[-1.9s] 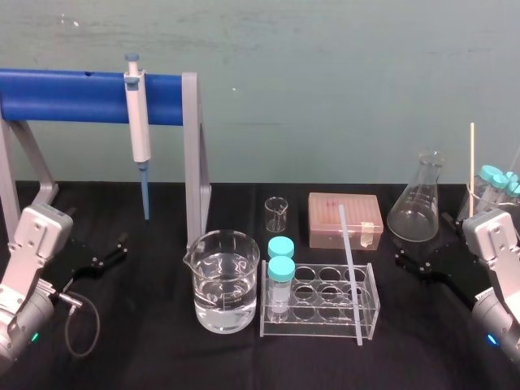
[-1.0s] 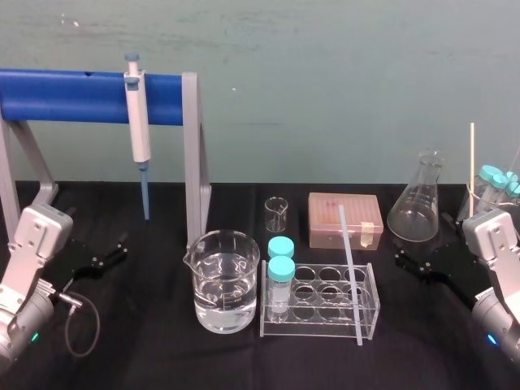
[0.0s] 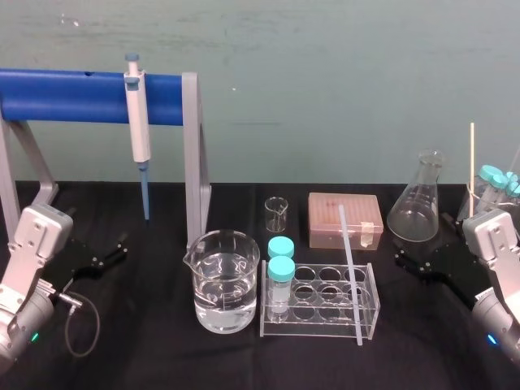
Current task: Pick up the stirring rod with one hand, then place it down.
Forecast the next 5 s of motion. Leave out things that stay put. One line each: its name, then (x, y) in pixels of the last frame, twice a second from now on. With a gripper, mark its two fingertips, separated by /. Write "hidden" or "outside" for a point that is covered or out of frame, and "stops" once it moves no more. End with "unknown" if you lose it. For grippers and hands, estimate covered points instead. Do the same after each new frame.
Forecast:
translucent white stirring rod: (351, 275) (351, 275) (351, 275) (351, 275) (351, 275) (351, 275) (351, 275) (352, 275) (352, 274) (353, 267) (357, 241)
robot's right gripper: (393, 239)/(438, 216) (397, 234)/(442, 213) (403, 237)/(442, 224) (359, 254)/(391, 238) (327, 252)/(360, 234) (324, 249)/(357, 230) (330, 245)/(351, 233) (340, 241)/(346, 238) (344, 241)/(346, 240) (342, 235)/(344, 233) (352, 216)/(354, 215)

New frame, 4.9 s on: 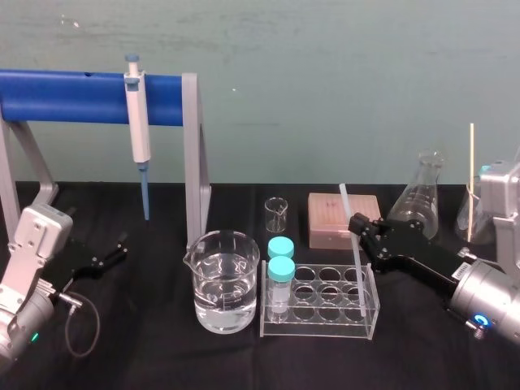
translucent white stirring rod: (356, 249) (360, 206) (364, 173) (367, 163) (366, 166) (364, 167) (364, 167) (365, 168) (364, 169) (363, 170) (362, 180)
robot's right gripper: (349, 220)/(351, 218) (358, 188)/(360, 186) (368, 135)/(370, 133) (369, 136)/(371, 134) (367, 138)/(369, 136) (365, 139)/(367, 138) (365, 139)/(367, 137) (366, 141)/(368, 139) stops

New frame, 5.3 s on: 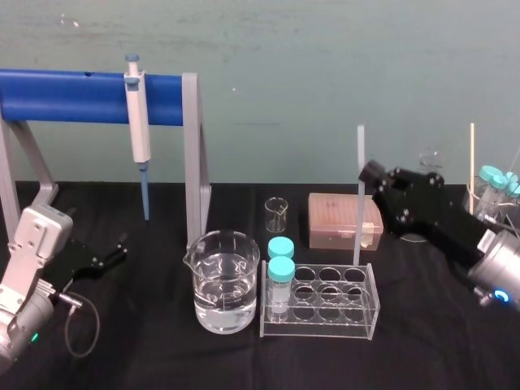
translucent white stirring rod: (361, 195) (360, 213) (358, 230) (357, 247) (355, 259) (356, 263) (352, 267) (344, 272) stops
robot's right gripper: (361, 169)/(363, 167) (362, 202)/(364, 200) (359, 209)/(360, 207) (355, 224)/(356, 222) (350, 236)/(352, 234) (350, 240)/(351, 238) (344, 242)/(353, 233) (343, 238)/(369, 216) (396, 243)/(440, 234) (395, 252)/(439, 244) (396, 251)/(440, 243)

